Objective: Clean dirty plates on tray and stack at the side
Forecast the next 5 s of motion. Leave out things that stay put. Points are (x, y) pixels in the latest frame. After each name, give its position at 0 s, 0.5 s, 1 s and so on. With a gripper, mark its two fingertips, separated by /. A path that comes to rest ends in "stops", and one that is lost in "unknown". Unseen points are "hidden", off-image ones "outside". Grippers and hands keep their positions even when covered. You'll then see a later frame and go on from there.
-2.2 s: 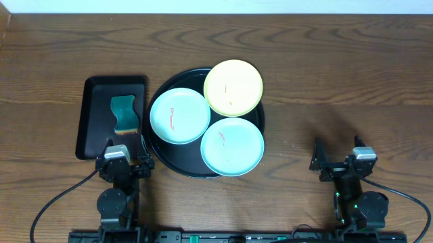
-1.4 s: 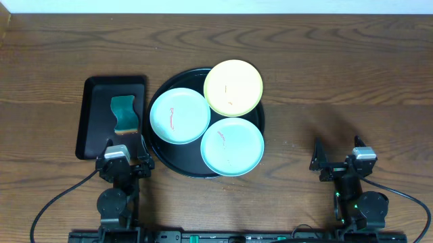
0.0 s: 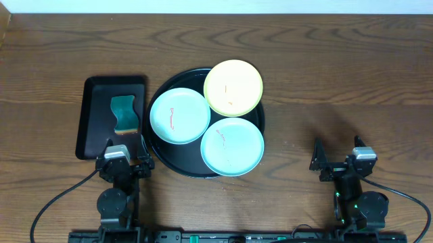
robot's left gripper: (112, 140)/(140, 136) (112, 140)/(140, 136) (113, 140)/(141, 136) (103, 117)/(133, 113) (105, 94)/(136, 91) (127, 93)/(154, 89) (109, 96)/(137, 91) (97, 98)/(125, 91) (95, 99)/(123, 92) (96, 98)/(124, 92) (106, 109)/(124, 106)
robot's right gripper: (317, 138)/(354, 137) (318, 136)/(355, 135) (320, 134)/(358, 132) (326, 98)/(368, 95) (308, 77)/(343, 74) (295, 75)/(320, 76) (229, 88)/(245, 88) (206, 111)/(212, 110) (208, 114)/(213, 113) (208, 116)/(210, 116) (208, 115)/(208, 115)

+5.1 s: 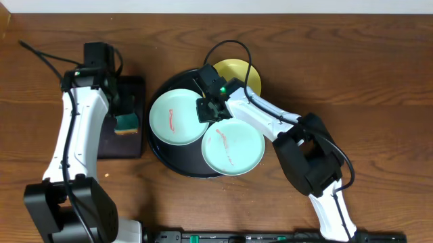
green and yellow sponge: (124, 114) (125, 114) (126, 115) (126, 115) (126, 115) (127, 115) (123, 107) (125, 99) (151, 107) (178, 115) (179, 119)
robot's left gripper: (105, 110)/(122, 107) (119, 117)/(134, 114) (128, 117)/(130, 117) (121, 117)/(137, 115) (122, 113)/(135, 111) (128, 113)/(129, 113) (122, 105)/(124, 105) (128, 93)/(130, 93) (165, 112)/(166, 111) (187, 115)/(189, 115) (176, 117)/(177, 117)

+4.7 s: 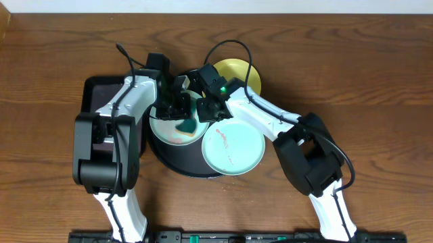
green and yellow sponge: (188, 118) (174, 115) (170, 113) (177, 118) (183, 116) (171, 111) hidden (121, 109) (114, 112) stops
mint green plate: (179, 117) (179, 117) (179, 117) (179, 117) (180, 117) (180, 117) (180, 117) (178, 121) (182, 116) hidden (199, 70)
yellow plate: (231, 87) (231, 87) (231, 87) (231, 87) (231, 87) (231, 86) (231, 86) (227, 85) (224, 84) stops
robot's left gripper: (189, 116)/(190, 115) (160, 111)/(161, 111) (171, 109)/(172, 109) (177, 117)/(178, 117) (189, 115)/(190, 115) (164, 108)/(165, 108) (148, 93)/(150, 93) (114, 104)/(115, 104) (105, 108)/(107, 107) stops
robot's right gripper: (208, 115)/(208, 115) (208, 115)/(208, 115) (208, 115)/(208, 115) (208, 115)/(208, 115) (209, 115)/(209, 115) (209, 115)/(209, 115) (209, 115)/(209, 115) (207, 116)/(207, 116) (202, 99)/(202, 99) (213, 86)/(213, 86) (219, 65)/(219, 65)

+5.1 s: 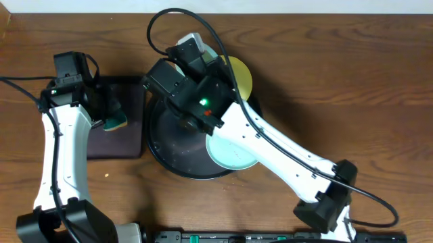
mint green plate: (199, 70) (201, 52) (220, 52) (243, 57) (267, 62) (280, 75) (291, 91) (302, 106) stops
mint green plate: (237, 140) (237, 140) (237, 140) (237, 140) (237, 140) (237, 140) (237, 140) (237, 140) (237, 140) (236, 140) (225, 141)
robot's right gripper: (222, 62)/(222, 62) (234, 52)/(234, 52) (216, 68)/(216, 68) (221, 66)/(221, 66) (274, 55)/(274, 55) (350, 70)/(350, 70) (332, 106)/(335, 107) (320, 92)/(330, 94) (269, 111)/(281, 109) (259, 131)/(267, 129) (260, 131)/(260, 131)

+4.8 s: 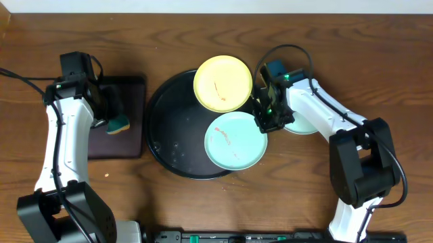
green and yellow sponge: (114, 115) (114, 115) (129, 111) (155, 114) (176, 124) (183, 132) (186, 135) (188, 134) (187, 125) (185, 127) (191, 130)
mint green plate: (235, 140) (210, 141) (196, 138) (190, 136) (190, 135) (190, 135) (191, 134) (192, 132) (192, 127) stops
robot's left gripper: (109, 111)/(111, 110) (108, 110)/(110, 109) (114, 108)/(116, 107) (151, 106)/(153, 105) (176, 125)/(178, 124) (191, 129)/(192, 129) (182, 138)/(184, 137) (187, 134)/(189, 133) (186, 121)/(188, 121) (173, 119)/(175, 119) (188, 128)/(189, 128)
robot's right gripper: (263, 130)/(263, 130) (234, 126)/(234, 126) (218, 122)/(218, 122) (218, 130)/(218, 130) (217, 130)/(217, 130) (218, 129)/(218, 129) (218, 129)/(218, 129) (219, 128)/(219, 128) stops

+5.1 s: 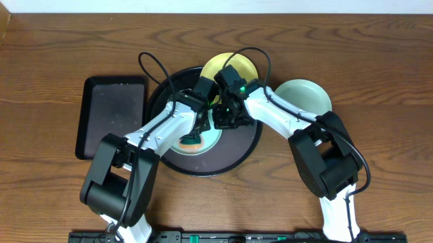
green and yellow sponge: (192, 131) hidden (146, 113) (122, 120) stops
mint green plate: (191, 126) (191, 126) (191, 127) (189, 134) (194, 106) (199, 80) (206, 71) (210, 100) (225, 85) (289, 94) (313, 107)
robot's left gripper: (188, 127)/(189, 126) (180, 112)/(182, 111) (143, 108)/(144, 107) (115, 115)/(116, 114) stops
robot's right gripper: (219, 126)/(219, 126) (219, 126)/(219, 126) (219, 126)/(219, 126) (215, 122)/(215, 122) (220, 98)/(220, 98) (225, 74)/(225, 74) (229, 66)/(229, 66) (231, 92)/(231, 92) (259, 78)/(259, 78) (340, 88)/(340, 88) (342, 114)/(343, 114)

